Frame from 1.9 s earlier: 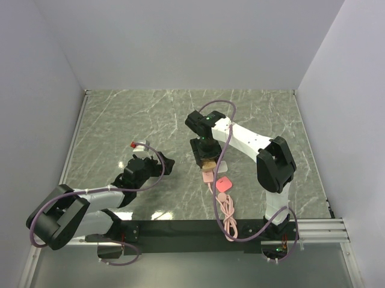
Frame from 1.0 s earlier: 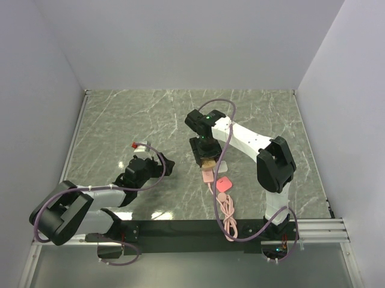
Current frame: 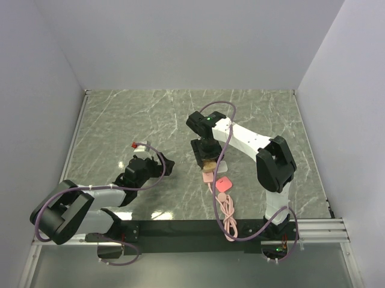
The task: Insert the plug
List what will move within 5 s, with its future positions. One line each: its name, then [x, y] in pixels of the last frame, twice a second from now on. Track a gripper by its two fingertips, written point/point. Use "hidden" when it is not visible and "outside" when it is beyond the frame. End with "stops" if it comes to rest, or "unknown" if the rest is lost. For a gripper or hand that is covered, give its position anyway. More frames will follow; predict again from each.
tan cube adapter: [209, 164] [209, 164] [209, 164] [209, 163] [209, 164] [207, 166] [203, 162] [199, 164] [197, 162] [200, 161] [204, 161]
robot's left gripper: [157, 162]/[173, 162] [158, 162]/[173, 162] [158, 162]/[173, 162] [157, 162]/[173, 162] [158, 162]/[173, 162] [158, 162]/[173, 162] [161, 159]/[176, 161] [177, 161]/[190, 169] [188, 156]/[202, 166] [194, 159]/[204, 167] [198, 160]/[208, 167]
robot's right gripper: [203, 168]/[216, 164] [203, 168]/[216, 164] [203, 168]/[216, 164] [202, 168]/[215, 164] [203, 170]/[216, 166] [201, 173]/[214, 168] [196, 164]/[209, 161] [186, 164]/[199, 161] [189, 168]/[201, 166] [193, 168]/[205, 166] [197, 167]/[210, 165]

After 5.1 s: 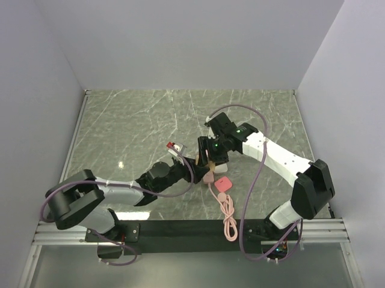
robot's left gripper: [199, 161]/[208, 167] [200, 166]/[208, 167] [196, 168]/[204, 168] [199, 169]/[205, 169] [200, 168]/[204, 166] [198, 168]/[202, 165] [199, 169]/[203, 166] [200, 167]/[203, 164] [201, 168]/[203, 165] [199, 169]/[203, 166] [193, 168]/[200, 165]
robot's right gripper: [198, 167]/[210, 165] [197, 162]/[212, 160] [199, 162]/[213, 160] [207, 168]/[222, 166] [199, 169]/[214, 164] [197, 168]/[213, 163] [197, 173]/[213, 167] [195, 171]/[211, 165] [198, 170]/[212, 165] [197, 172]/[211, 167] [199, 173]/[212, 170]

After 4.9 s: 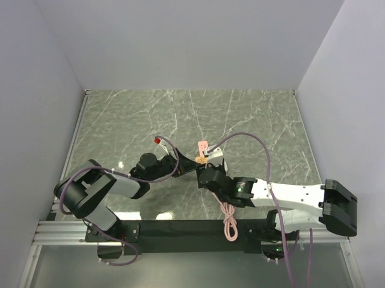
tan cube adapter: [202, 163] [196, 176] [197, 181] [197, 181] [196, 182] [196, 182] [197, 182] [198, 182] [197, 178] [196, 170] [205, 157]
robot's left gripper: [194, 168]/[200, 165] [191, 170]/[199, 167] [187, 163]/[196, 162] [171, 171]/[181, 170] [176, 183]/[185, 183] [184, 185]/[191, 185] [188, 186]/[192, 186] [187, 186]/[190, 186] [188, 187]/[191, 187] [181, 177]/[189, 179] [174, 172]/[183, 175]
robot's right gripper: [198, 173]/[212, 169] [207, 170]/[207, 170] [207, 163]/[218, 161] [195, 172]/[209, 169] [194, 180]/[207, 177] [190, 178]/[202, 176] [193, 182]/[204, 179] [194, 188]/[206, 184] [193, 183]/[204, 179] [192, 171]/[204, 165] [206, 164]/[216, 154]

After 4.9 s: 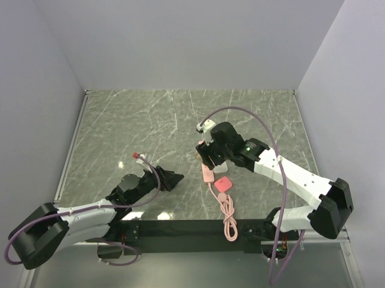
tan cube adapter: [205, 156] [208, 166] hidden hidden hidden hidden hidden hidden [206, 162] hidden hidden
robot's right gripper: [204, 162]/[215, 152] [207, 172]/[212, 159] [209, 168]/[212, 155] [208, 168]/[211, 155] [210, 168]/[213, 154] [209, 169]/[212, 156] [209, 169]/[212, 156] [211, 170]/[213, 157] [206, 167]/[208, 154] [210, 169]/[212, 156] [206, 168]/[208, 154]

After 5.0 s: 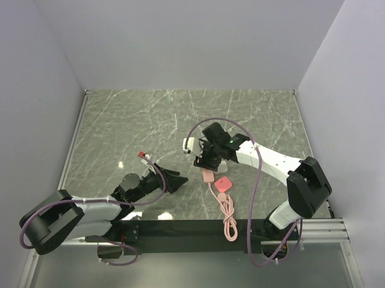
robot's left gripper: [179, 173]/[187, 178] [180, 173]/[187, 178] [175, 168]/[184, 173] [167, 170]/[179, 173] [170, 163]/[183, 166] [173, 159]/[186, 161] [173, 160]/[187, 163] stops
robot's right gripper: [206, 168]/[208, 154] [204, 166]/[206, 153] [205, 148]/[214, 137] [236, 140]/[250, 137] [236, 143]/[254, 140] [226, 135]/[246, 135] [211, 163]/[228, 163] [215, 164]/[233, 165] [213, 168]/[230, 169] [208, 169]/[226, 169] [210, 169]/[223, 168]

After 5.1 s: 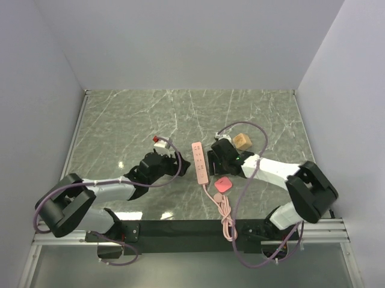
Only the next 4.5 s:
white square plug: [218, 167] [211, 168] [205, 169] [200, 169] [198, 165] [190, 149] [191, 154] [197, 157] [201, 156] [201, 146]
robot's left gripper: [176, 159]/[189, 162] [186, 153]/[195, 157] [194, 163]/[201, 166] [200, 165]/[202, 166] [201, 162]/[202, 163] [188, 146]/[188, 147] [190, 151]/[190, 152] [193, 157]/[193, 158] [183, 145]/[190, 152] [164, 149]/[177, 151]
robot's right gripper: [211, 170]/[224, 168] [205, 168]/[216, 159] [201, 174]/[210, 163] [197, 177]/[206, 164] [198, 175]/[209, 161] [198, 153]/[210, 143] [195, 158]/[202, 148] [196, 157]/[196, 156] [204, 152]/[206, 150] [203, 136]/[205, 135]

